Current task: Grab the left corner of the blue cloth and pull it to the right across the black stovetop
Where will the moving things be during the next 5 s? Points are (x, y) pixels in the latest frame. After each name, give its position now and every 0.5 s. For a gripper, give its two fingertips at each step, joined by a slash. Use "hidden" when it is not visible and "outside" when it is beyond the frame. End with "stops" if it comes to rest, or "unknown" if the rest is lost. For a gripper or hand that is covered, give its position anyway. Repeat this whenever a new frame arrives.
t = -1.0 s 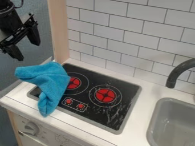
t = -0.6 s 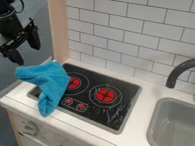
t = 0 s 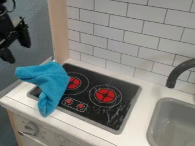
blue cloth: (48, 84) (48, 84) (48, 84) (49, 85) (49, 85) (51, 85) (56, 86) (63, 89) (70, 93) (75, 95) (79, 96)
black robot gripper: (13, 63)/(29, 47) (11, 73)/(25, 58) (10, 79)/(23, 66) (16, 85)/(25, 74) (22, 83)/(26, 78) (26, 81)/(29, 75) (39, 76)/(43, 70) (63, 80)/(67, 75) (87, 84)/(92, 79) (98, 89)/(105, 81) (101, 93)/(111, 83)

